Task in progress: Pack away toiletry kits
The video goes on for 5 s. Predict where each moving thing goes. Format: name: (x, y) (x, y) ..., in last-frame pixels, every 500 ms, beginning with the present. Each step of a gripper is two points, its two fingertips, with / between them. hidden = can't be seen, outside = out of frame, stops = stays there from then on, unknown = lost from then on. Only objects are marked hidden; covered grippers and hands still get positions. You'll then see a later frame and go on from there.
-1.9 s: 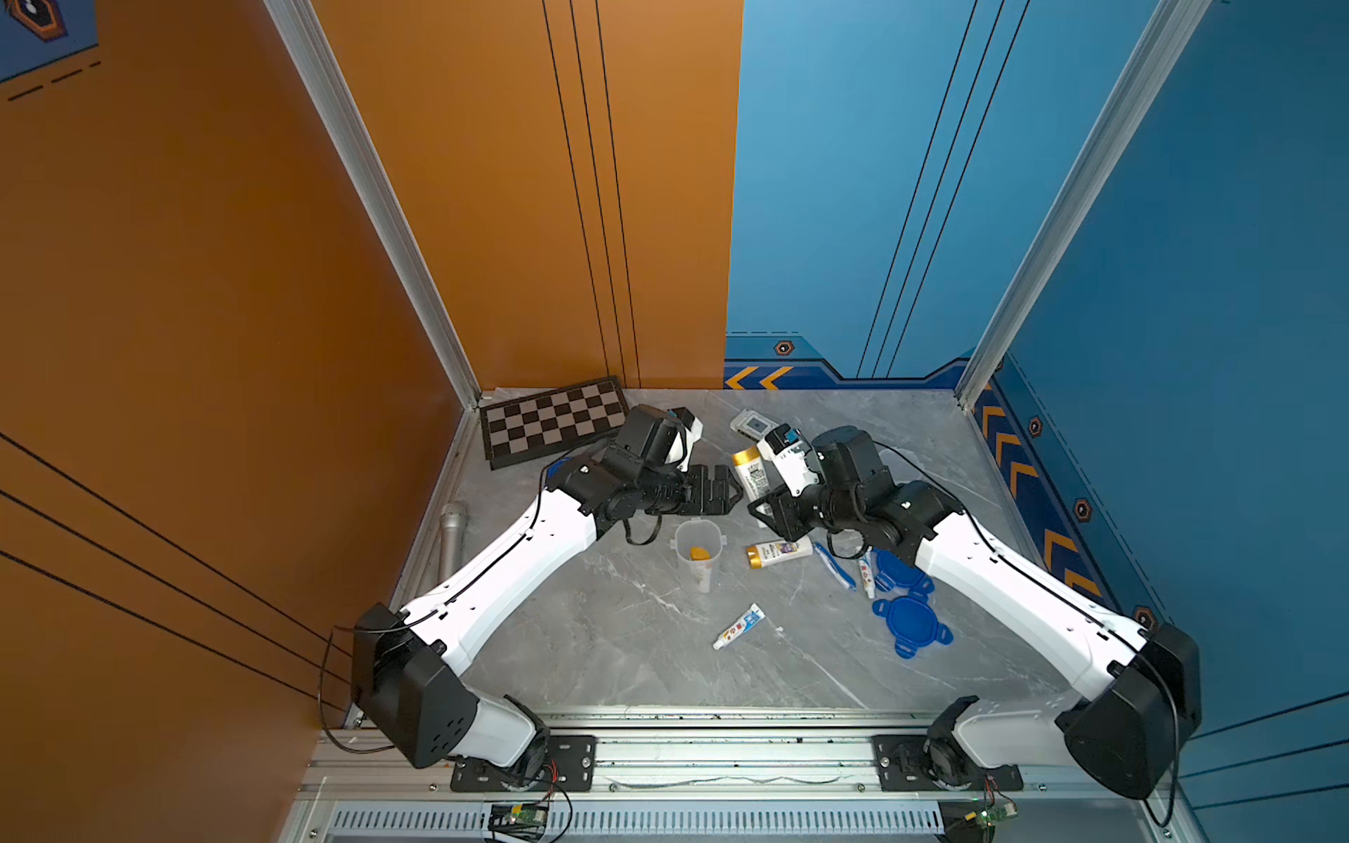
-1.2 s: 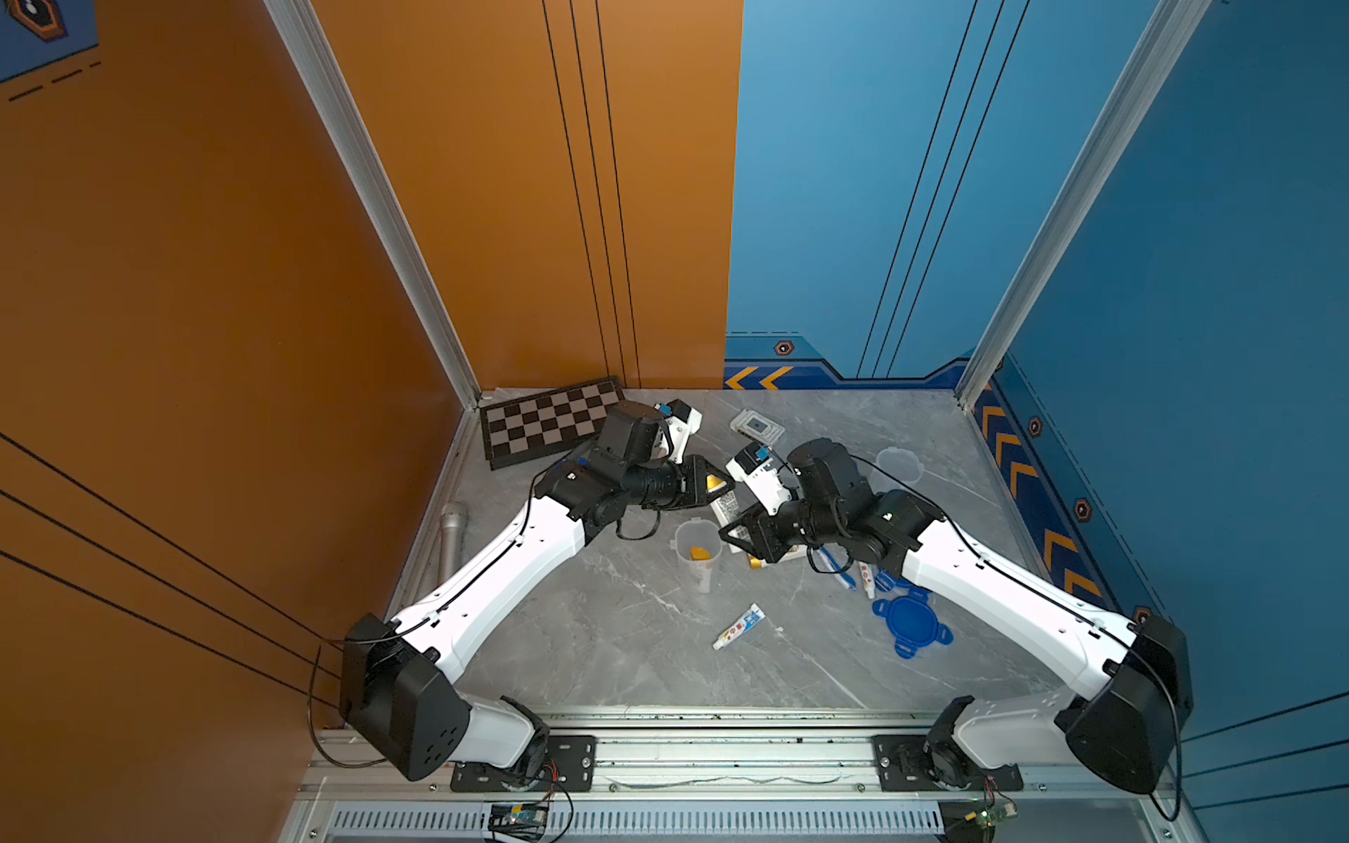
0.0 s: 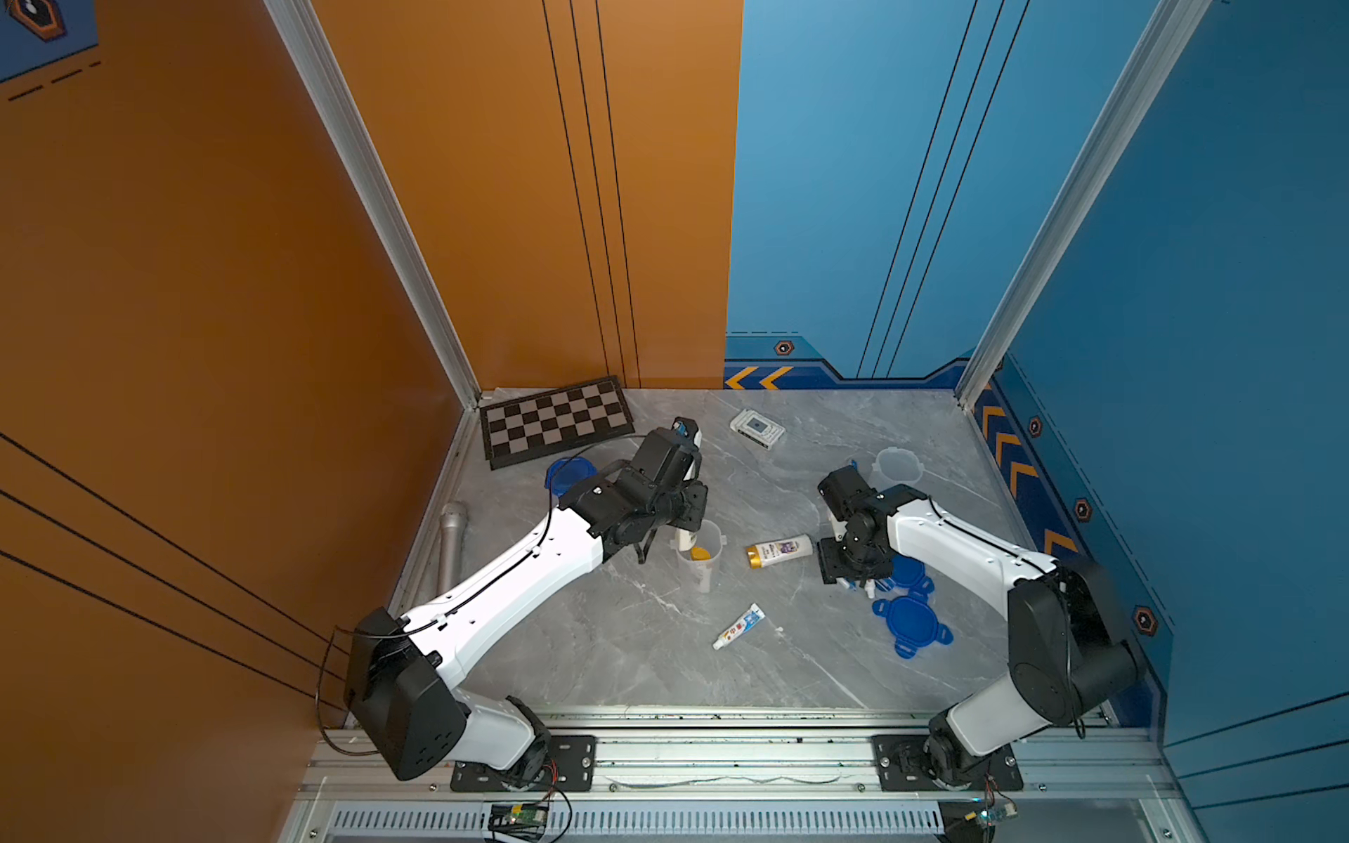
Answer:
white bottle with yellow cap: (685, 523) (689, 537) (693, 550) stops
blue travel toothbrush: (833, 565) (833, 558) (828, 539) (796, 520) (758, 513) (739, 516) (714, 528) (705, 540) (706, 547) (706, 550) hidden
robot's left gripper: (686, 492)/(699, 495) (694, 489)/(706, 493) (690, 501)/(707, 508) (686, 494)/(732, 503) (714, 490)/(759, 491) (738, 489)/(743, 488) (700, 487)/(708, 488) (701, 497)/(709, 499) (709, 501)/(716, 503) (703, 510)/(724, 515) (697, 527)/(739, 545)
robot's right gripper: (826, 576)/(859, 573) (833, 584)/(852, 582) (833, 579)/(845, 578) (798, 540)/(810, 536) (748, 535)/(759, 528) (739, 539)/(749, 531) (767, 553)/(809, 539) (779, 582)/(823, 577) (783, 586)/(828, 584) stops

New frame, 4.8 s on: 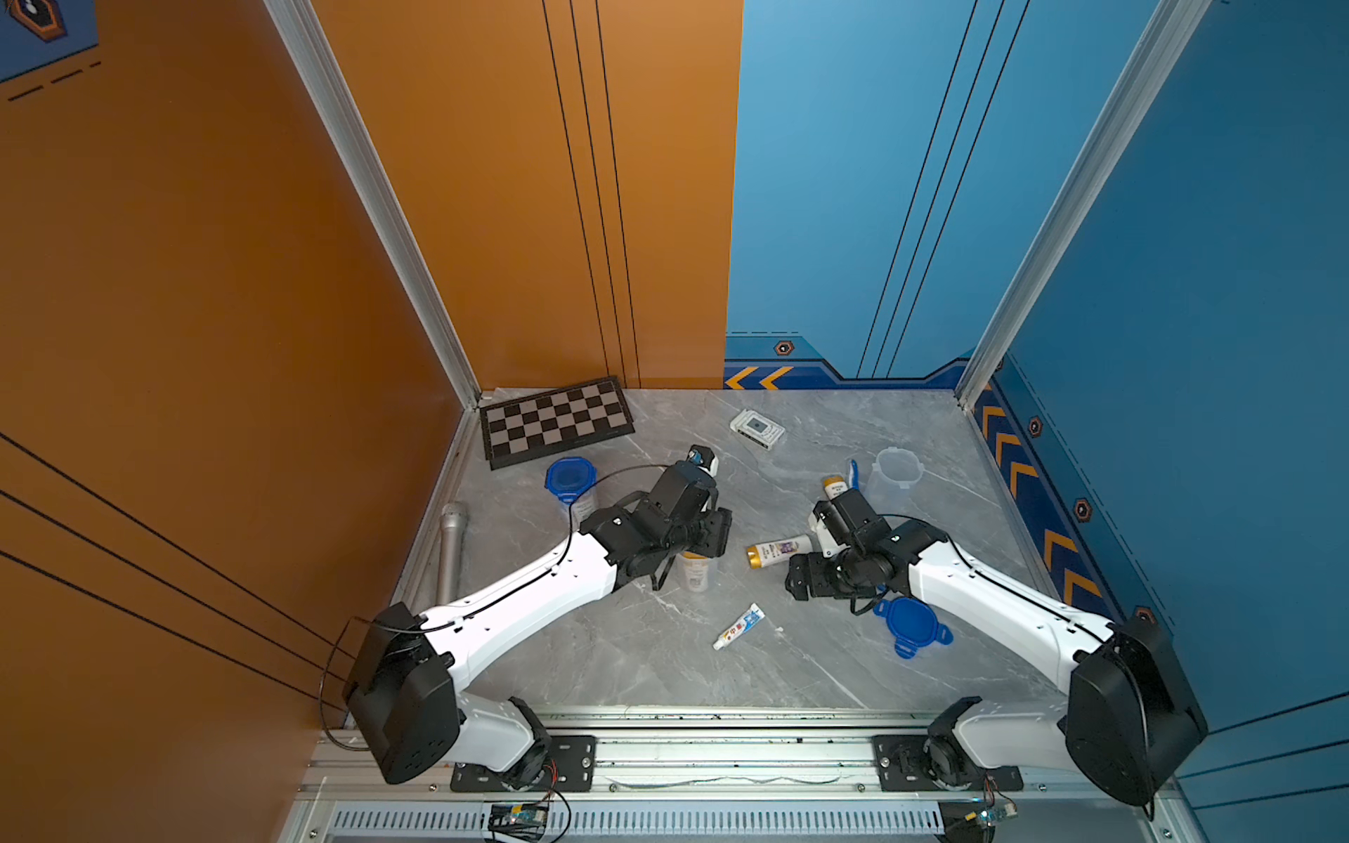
small toothpaste tube: (738, 626) (738, 626) (738, 626) (738, 626) (745, 605) (757, 554) (750, 550) (752, 542) (723, 523) (712, 542) (702, 552)
robot's left gripper: (696, 513)/(731, 523) (706, 597)/(744, 624) (719, 627)/(748, 652) (727, 636)/(741, 648) (743, 630)/(746, 633) (747, 577)/(750, 579) (741, 576)/(744, 578) (735, 573)/(740, 576) (633, 555)/(671, 561) (607, 553)/(647, 554) (605, 553)/(646, 553)
robot's right gripper: (787, 586)/(832, 585) (799, 585)/(847, 590) (812, 579)/(862, 588) (818, 577)/(867, 589) (814, 583)/(856, 592) (763, 584)/(784, 585) (744, 556)/(756, 557) (736, 547)/(738, 548) (720, 500)/(722, 499) (709, 510)/(712, 508) (692, 525)/(708, 514)

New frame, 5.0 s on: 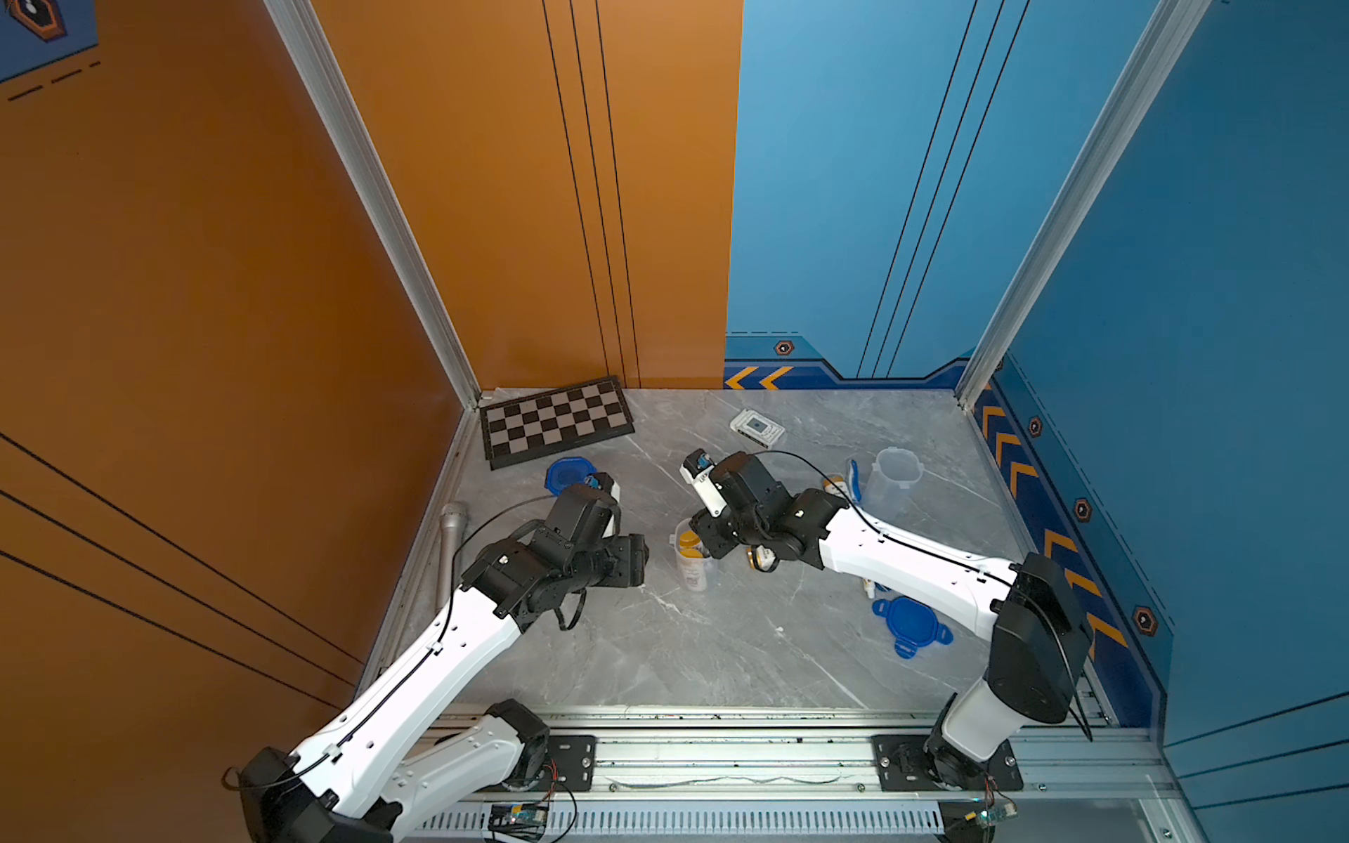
blue clip lid: (911, 622) (911, 622) (911, 622) (911, 622) (908, 619) (906, 617) (894, 614) (870, 610) (845, 606) stops
robot's left gripper: (605, 553)/(646, 553) (612, 539)/(656, 542) (687, 508)/(740, 526) (712, 517)/(765, 541) (722, 518)/(774, 540) (700, 504)/(750, 517) stops
robot's right gripper: (692, 525)/(708, 514) (733, 491)/(759, 483) (822, 548)/(868, 553) (853, 584)/(899, 590) (897, 587)/(952, 620) (897, 600)/(948, 637) (872, 601)/(920, 634) (833, 609)/(869, 623) (816, 620)/(857, 631) (814, 589)/(870, 596) (819, 602)/(874, 599)

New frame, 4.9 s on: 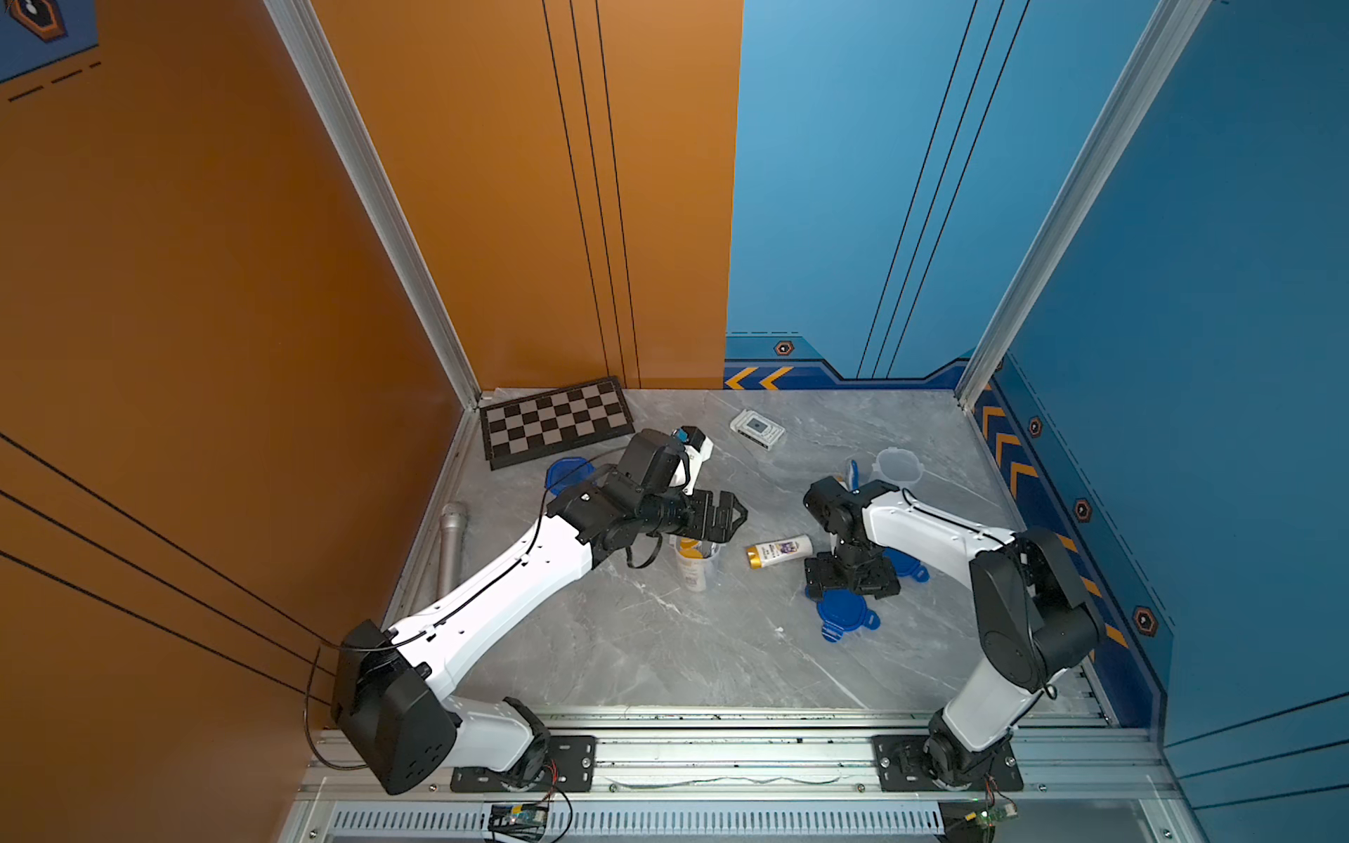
blue clip lid: (843, 609) (841, 607) (836, 596) (829, 570) (822, 543) (822, 525) stops
robot's left gripper: (697, 507)/(746, 516) (698, 509)/(747, 516) (699, 509)/(748, 517) (673, 509)/(723, 513) (607, 515)/(656, 502) (601, 522)/(650, 509) (629, 517)/(679, 511) stops
robot's right gripper: (820, 600)/(874, 597) (815, 606)/(869, 602) (812, 614)/(865, 609) (808, 614)/(854, 608) (740, 552)/(777, 535) (771, 548)/(820, 535) (797, 540)/(843, 545) (809, 545)/(840, 552) (810, 547)/(842, 556) (805, 546)/(833, 552) (809, 547)/(826, 550)

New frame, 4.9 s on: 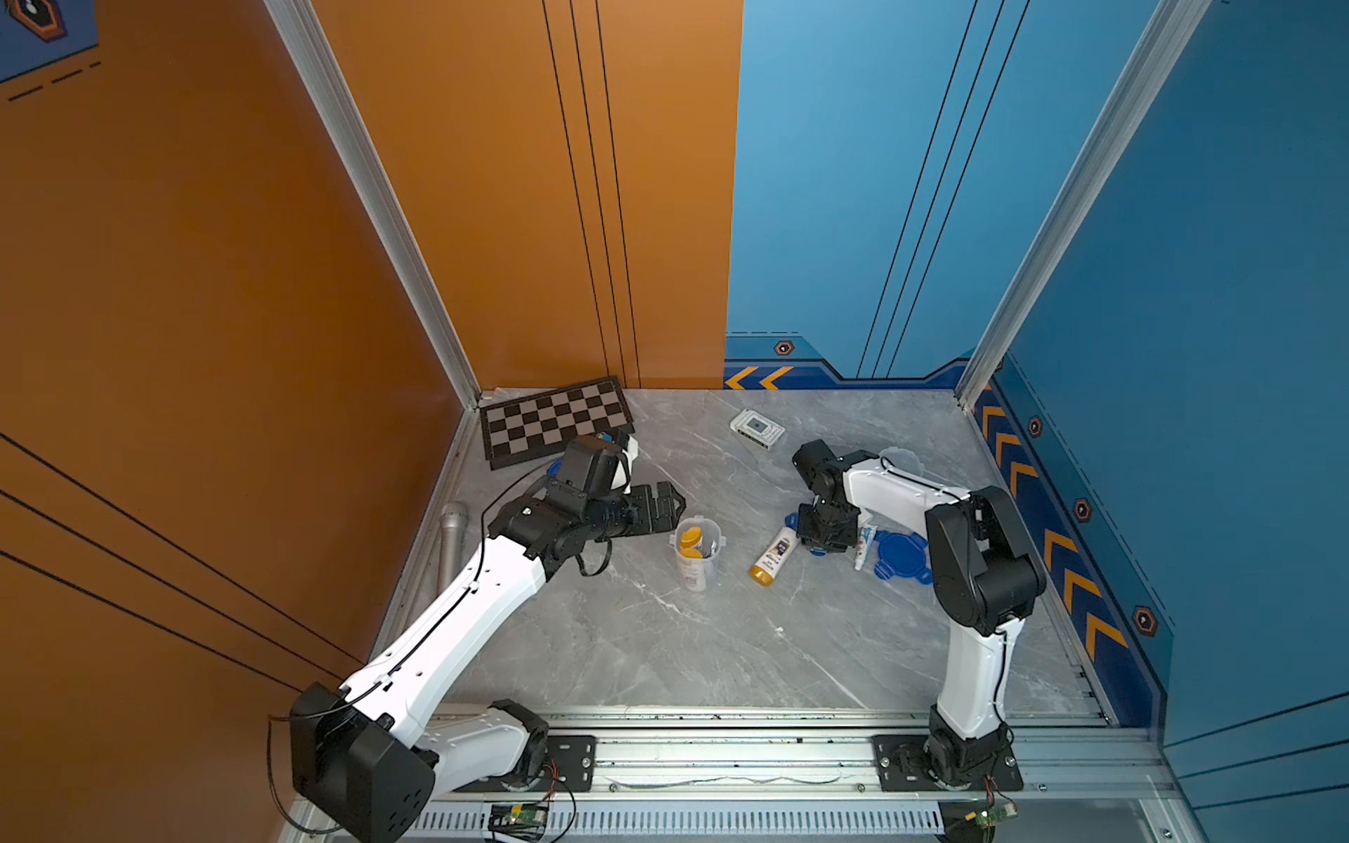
blue clip lid: (816, 525) (809, 518) (770, 506) (724, 517) (709, 529) (710, 529) (717, 531) (722, 534) hidden (710, 540) (710, 543)
robot's left gripper: (634, 511)/(684, 504) (622, 511)/(672, 502) (616, 510)/(665, 499) (602, 524)/(651, 510) (621, 537)/(622, 537) (650, 543)/(650, 543) (676, 556)/(676, 556) (688, 562)/(688, 562) (689, 571)/(689, 571) (655, 577)/(656, 577) (651, 573)/(651, 572)
robot's right gripper: (810, 547)/(827, 550) (804, 541)/(821, 543) (778, 525)/(796, 525) (731, 549)/(750, 546) (709, 563)/(728, 560) (714, 557)/(734, 556) (729, 554)/(750, 555) (734, 556)/(754, 557) (727, 561)/(747, 560) (716, 564)/(736, 562) (716, 571)/(735, 568)

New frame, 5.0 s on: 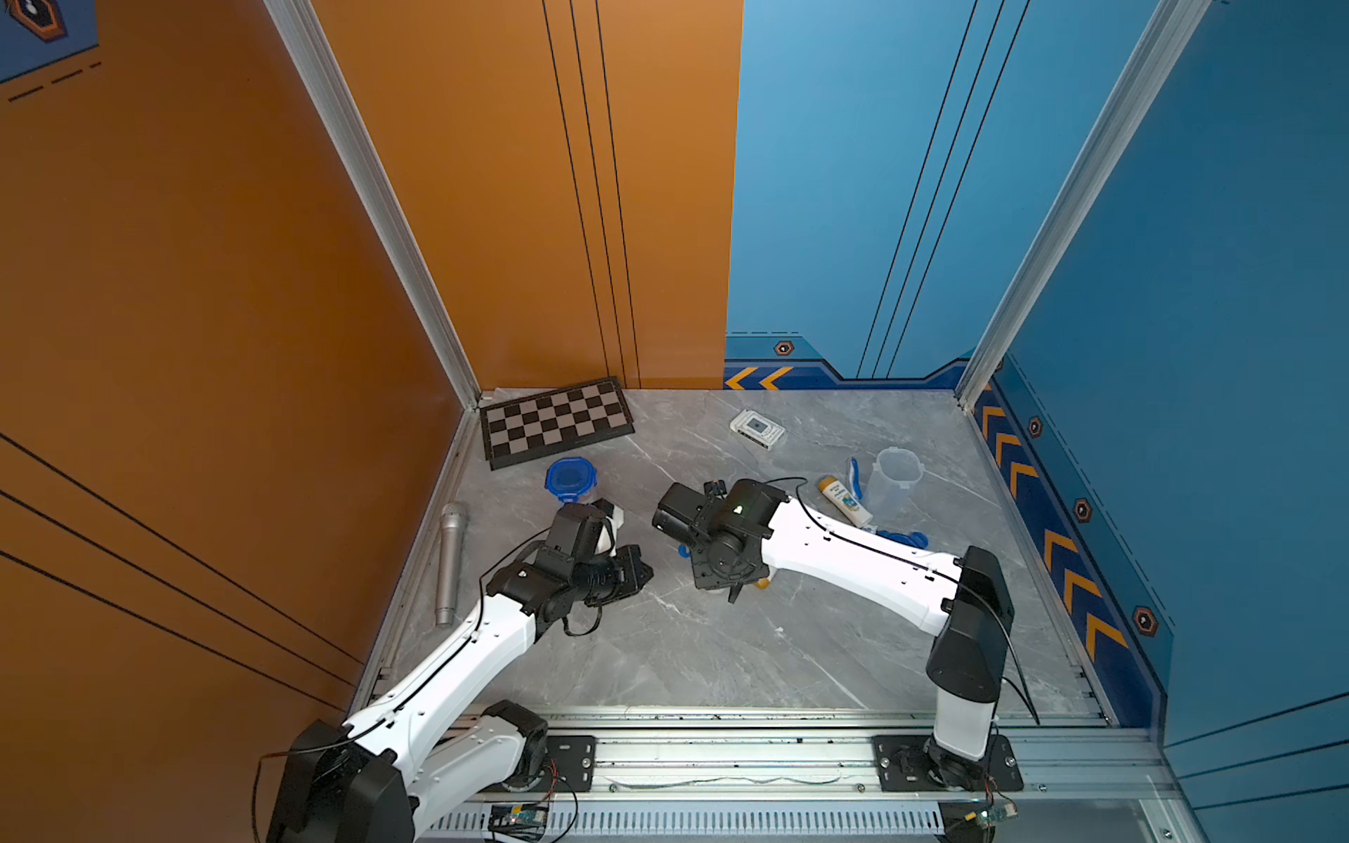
robot's left gripper: (651, 573)/(651, 573) (648, 574)/(652, 573) (649, 573)/(653, 572) (647, 571)/(652, 570) (644, 573)/(650, 571) (627, 559)/(651, 554) (648, 537)/(681, 533) (667, 534)/(700, 530) (668, 531)/(701, 527) (676, 538)/(703, 535) (685, 539)/(706, 537)
robot's right gripper: (716, 572)/(736, 569) (716, 574)/(736, 571) (716, 572)/(738, 569) (714, 569)/(737, 566) (710, 568)/(739, 564) (720, 567)/(755, 566) (759, 510)/(792, 514) (747, 525)/(775, 525) (736, 541)/(761, 539) stops

